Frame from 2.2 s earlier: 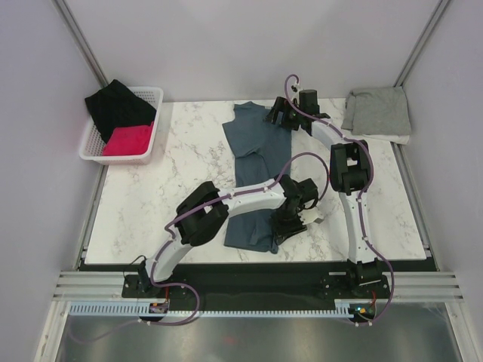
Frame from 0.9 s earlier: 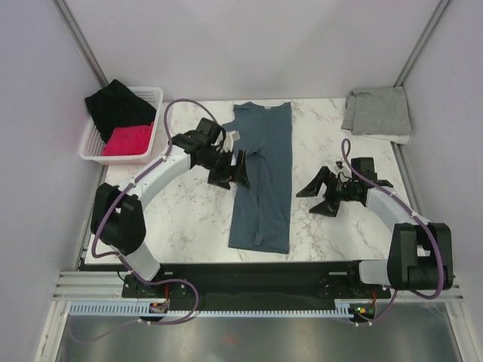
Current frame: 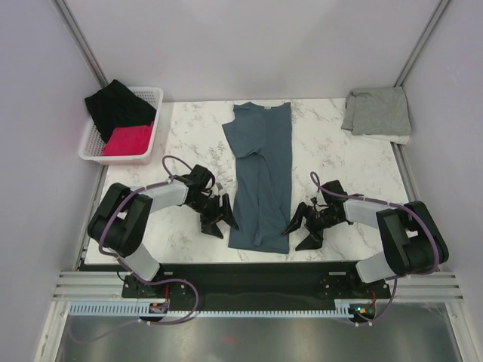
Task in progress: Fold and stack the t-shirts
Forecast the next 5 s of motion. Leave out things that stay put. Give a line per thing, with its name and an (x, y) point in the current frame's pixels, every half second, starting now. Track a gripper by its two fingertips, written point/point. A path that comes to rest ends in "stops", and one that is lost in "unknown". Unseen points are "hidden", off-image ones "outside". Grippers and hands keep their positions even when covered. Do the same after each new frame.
blue-grey t-shirt: (261, 173) (261, 173) (261, 173) (261, 165) (262, 153) (262, 146) stops
robot's left gripper: (223, 236)/(238, 228) (227, 236)/(237, 230) (235, 239)/(235, 239) (241, 226)/(241, 226) (241, 180)/(241, 180) (239, 147)/(239, 147) (226, 148)/(237, 144) (223, 184)/(234, 179) (230, 184)/(241, 176) (239, 182)/(249, 174) (240, 183)/(248, 176)
robot's right gripper: (282, 235)/(295, 248) (280, 238)/(287, 244) (281, 242)/(283, 244) (291, 231)/(291, 231) (287, 175)/(287, 175) (282, 144)/(282, 144) (293, 146)/(302, 149) (289, 179)/(298, 184) (286, 177)/(293, 183) stops

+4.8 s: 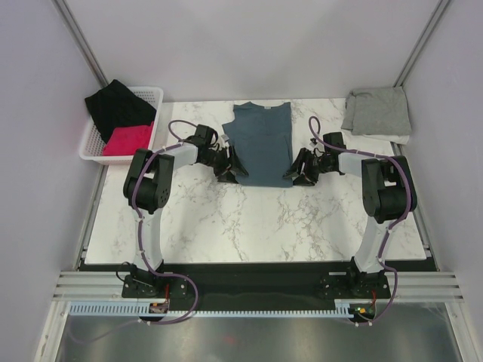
blue-grey t-shirt: (262, 144) (262, 144) (262, 144) (263, 145) (264, 148) (264, 148) (263, 148) (261, 150) (259, 155) (258, 152) (257, 147)
robot's left gripper: (239, 182)/(248, 175) (240, 183)/(249, 177) (240, 183)/(249, 177) (240, 184)/(249, 177) (244, 189)/(253, 182) (248, 187)/(248, 187) (247, 187)/(247, 187) (244, 189)/(244, 189) (246, 176)/(246, 176) (242, 142)/(242, 142) (237, 133)/(242, 131)
robot's right gripper: (283, 177)/(291, 184) (283, 182)/(290, 189) (283, 185)/(290, 192) (286, 185)/(287, 186) (289, 187)/(290, 188) (289, 188)/(289, 188) (288, 187)/(288, 187) (291, 186)/(291, 186) (287, 171)/(287, 171) (277, 133)/(277, 133) (275, 121)/(275, 121)

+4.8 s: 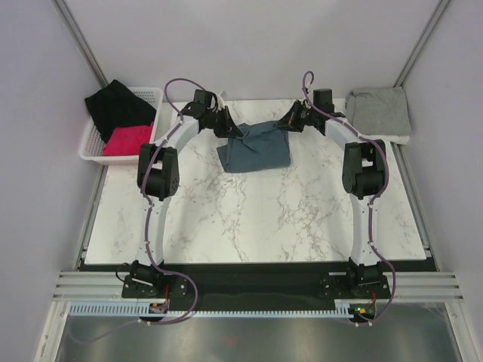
blue-grey t-shirt: (257, 148) (257, 145) (257, 145) (257, 145) (257, 145) (257, 145) (255, 145) (257, 143) (293, 128) (333, 115) (356, 112)
robot's left gripper: (241, 135)/(241, 135) (231, 124)/(246, 121) (245, 142)/(257, 139) (246, 152)/(259, 148) (247, 152)/(260, 148) (247, 152)/(260, 148) (246, 152)/(260, 148) (245, 151)/(259, 147) (234, 133)/(250, 135) (230, 144)/(247, 145) (232, 145)/(248, 147)
robot's right gripper: (275, 127)/(275, 127) (276, 116)/(283, 121) (289, 134)/(295, 140) (285, 139)/(291, 145) (282, 135)/(285, 143) (282, 137)/(285, 145) (277, 144)/(280, 150) (280, 145)/(280, 145) (314, 120)/(314, 120) (350, 109)/(350, 109) (377, 100)/(377, 100)

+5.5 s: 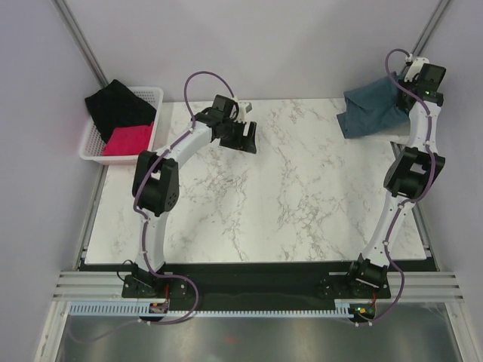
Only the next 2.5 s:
robot's left gripper: (239, 149)/(255, 152) (244, 152)/(261, 158) (247, 154)/(264, 161) (247, 154)/(263, 161) (245, 153)/(263, 160) (226, 121)/(248, 129)
robot's right gripper: (398, 101)/(398, 101) (401, 105)/(401, 105) (405, 106)/(405, 106) (408, 106)/(411, 106) (391, 93)/(416, 94) (348, 82)/(372, 88)

